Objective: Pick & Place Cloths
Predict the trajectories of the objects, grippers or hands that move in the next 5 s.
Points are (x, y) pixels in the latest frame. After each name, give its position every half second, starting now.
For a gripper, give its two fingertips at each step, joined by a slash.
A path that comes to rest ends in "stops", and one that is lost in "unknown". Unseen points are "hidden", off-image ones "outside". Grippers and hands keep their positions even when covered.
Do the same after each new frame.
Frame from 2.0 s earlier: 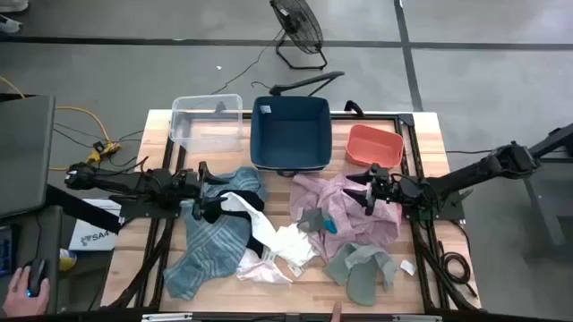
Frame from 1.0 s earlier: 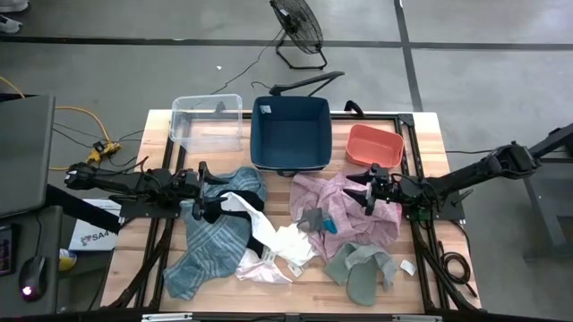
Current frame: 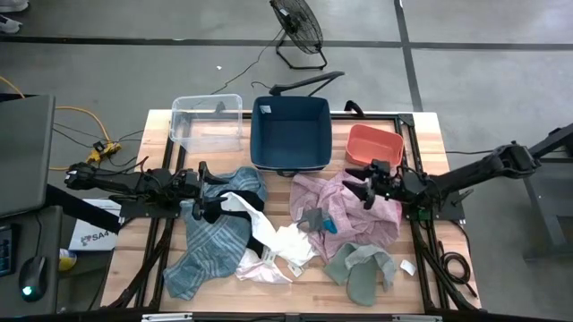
grey sock with teal toe: (316, 221) (316, 221) (316, 221) (316, 221) (316, 221) (317, 218) (319, 210) (327, 200) (357, 178) (375, 164) (375, 159)
robot's right gripper: (341, 182)/(344, 171) (330, 195)/(335, 181) (323, 213)/(327, 197) (323, 229)/(327, 213) (322, 225)/(327, 210) (327, 219)/(327, 217) (318, 211)/(318, 211) (324, 188)/(324, 188) (358, 157)/(358, 157) (381, 136)/(381, 136) (389, 139)/(389, 139)

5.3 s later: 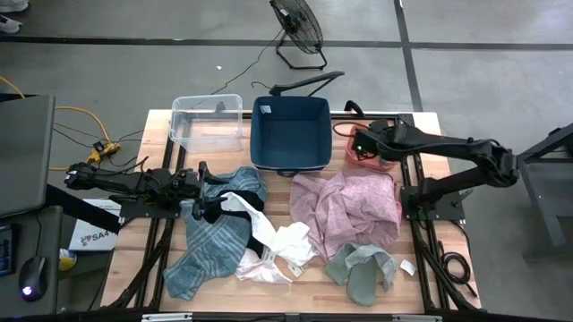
large lilac shirt: (346, 211) (346, 211) (346, 211) (346, 211) (346, 211) (346, 211) (346, 211) (346, 211) (344, 211) (342, 209) (337, 191)
grey-green garment: (361, 270) (361, 270) (361, 270) (361, 270) (361, 270) (361, 270) (361, 270) (361, 270) (361, 270) (361, 270) (356, 259)
robot's right gripper: (381, 141)/(381, 141) (375, 139)/(375, 139) (369, 143)/(373, 142) (357, 148)/(369, 146) (356, 183)/(366, 179) (357, 204)/(367, 198) (358, 211)/(368, 203) (351, 214)/(365, 198) (349, 218)/(362, 202) (353, 212)/(359, 207) (344, 200)/(345, 199)

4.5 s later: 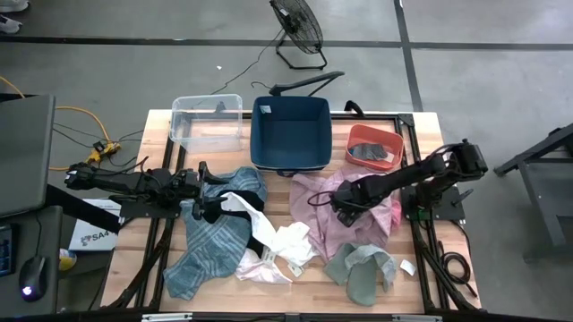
large lilac shirt: (342, 209) (337, 191) (331, 172) (324, 152) (314, 130) (304, 108) (298, 107) (295, 121) (291, 134) (290, 139) (290, 139)
grey-green garment: (361, 270) (356, 259) (352, 247) (349, 241) stops
robot's right gripper: (353, 212)/(359, 207) (344, 200)/(345, 199) (336, 166)/(337, 165) (341, 136)/(342, 134) (344, 116)/(345, 114) (323, 97)/(325, 95) (304, 84)/(305, 82) (294, 115)/(295, 114) (293, 131)/(294, 130) (293, 134)/(295, 133) (291, 131)/(298, 125)

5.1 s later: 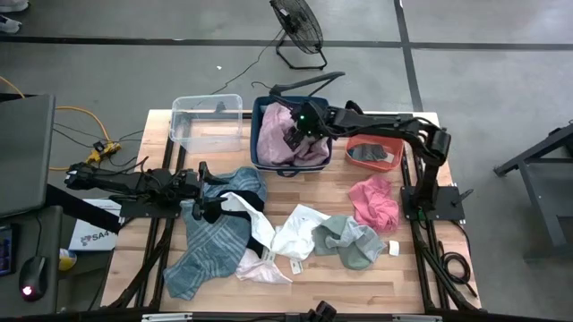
robot's right gripper: (290, 130)/(299, 122) (309, 132)/(320, 122) (328, 138)/(329, 138) (303, 143)/(303, 143) (295, 148)/(295, 148) (302, 140)/(307, 135) (340, 161)/(351, 152) (359, 190)/(371, 182) (362, 196)/(374, 190) (361, 192)/(374, 188) (361, 190)/(372, 187)

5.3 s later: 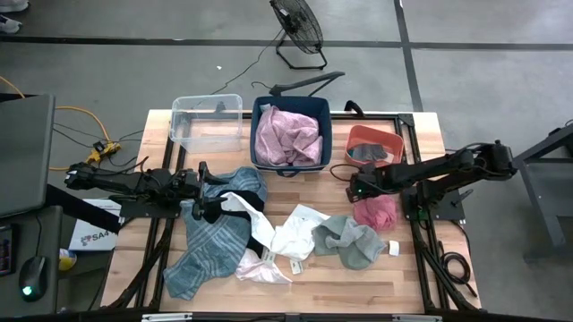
bright pink underwear: (373, 205) (359, 196) (335, 178) (315, 162) (288, 147) (268, 137) (260, 143) (257, 146) (256, 146) (252, 144) (236, 129)
robot's left gripper: (230, 184)/(228, 199) (228, 177)/(228, 192) (227, 166)/(230, 182) (237, 160)/(240, 177) (243, 148)/(251, 167) (252, 140)/(263, 163) (264, 137)/(275, 159) (264, 139)/(271, 151) (268, 147)/(268, 147) (262, 144)/(262, 144) (234, 124)/(234, 124)
robot's right gripper: (362, 190)/(365, 189) (340, 181)/(340, 181) (326, 162)/(326, 162) (317, 142)/(317, 142) (284, 129)/(284, 129) (263, 117)/(263, 117) (254, 129)/(254, 129) (252, 138)/(252, 138) (253, 138)/(253, 138) (252, 141)/(256, 126) (267, 142)/(272, 122)

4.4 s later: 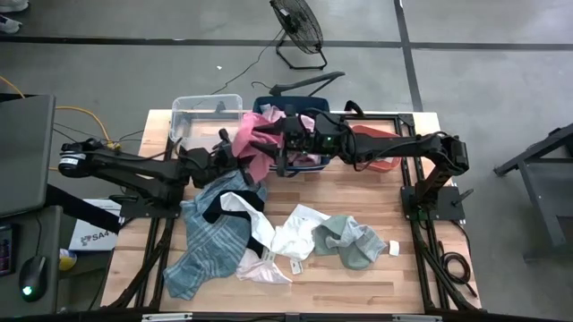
bright pink underwear: (254, 146) (238, 131) (222, 116) (213, 107) (213, 113) (213, 121) (213, 125) stops
robot's left gripper: (264, 145)/(264, 145) (239, 128)/(239, 128) (210, 101)/(210, 101) (196, 93)/(196, 93) (198, 103)/(198, 103) (202, 117)/(202, 117) (198, 112)/(207, 117) (201, 110)/(212, 117) (220, 119)/(229, 128) (230, 130)/(237, 141) (232, 134)/(239, 144)
robot's right gripper: (252, 142)/(255, 129) (265, 141)/(271, 122) (271, 147)/(277, 129) (271, 151)/(277, 132) (271, 151)/(277, 133) (271, 152)/(278, 134) (272, 153)/(278, 134) (279, 160)/(285, 142) (302, 175)/(311, 158) (324, 193)/(335, 179) (344, 226)/(349, 208)

